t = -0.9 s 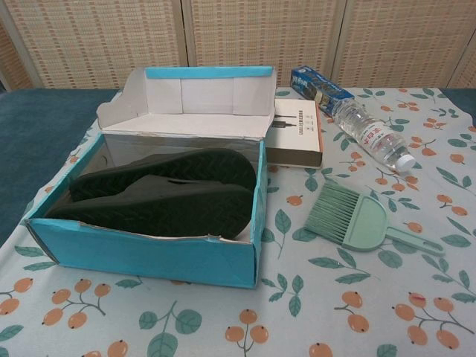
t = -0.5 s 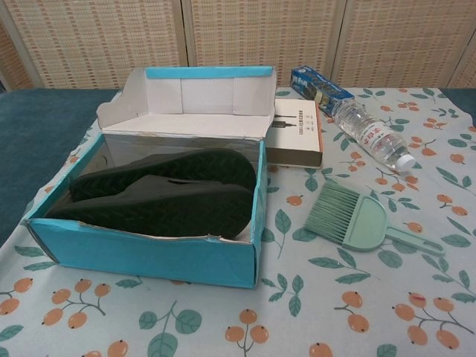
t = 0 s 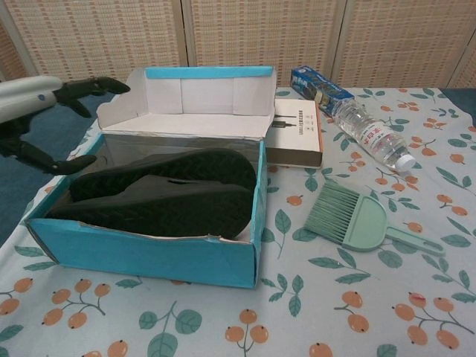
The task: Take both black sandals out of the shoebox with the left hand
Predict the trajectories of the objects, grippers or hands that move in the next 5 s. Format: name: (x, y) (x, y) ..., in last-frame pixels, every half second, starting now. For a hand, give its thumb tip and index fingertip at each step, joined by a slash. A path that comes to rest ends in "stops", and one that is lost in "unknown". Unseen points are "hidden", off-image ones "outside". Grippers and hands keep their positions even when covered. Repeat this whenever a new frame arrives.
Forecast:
black sandal: (165, 177) (165, 177) (165, 177) (170, 158) (165, 119) (37, 52) (15, 123) (31, 151) (30, 163) stops
black sandal: (155, 208) (155, 208) (155, 208) (167, 206) (177, 197) (177, 194) stops
turquoise shoebox: (161, 184) (161, 184) (161, 184) (168, 180) (181, 174) stops
left robot hand: (95, 158)/(129, 89) (129, 177)/(163, 118) (123, 189)/(146, 156) (130, 165)/(145, 137) (118, 128)/(129, 92) outside outside outside (0, 130)/(10, 79) (106, 177)/(135, 126) (137, 204)/(168, 162)

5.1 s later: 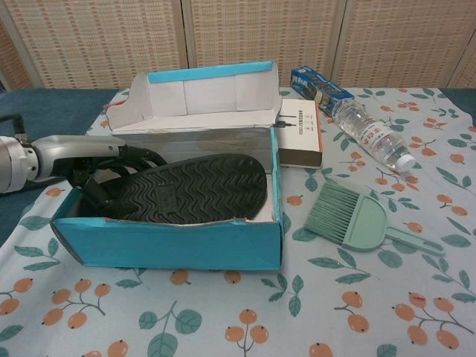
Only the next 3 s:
black sandal: (177, 191) (156, 228) (150, 208) (110, 129) (37, 79) (7, 125) (5, 156)
turquoise shoebox: (178, 173) (170, 203) stops
left robot hand: (138, 208)/(168, 168) (142, 205)/(156, 195) (141, 175)/(155, 168) (97, 89)/(111, 84) outside outside outside

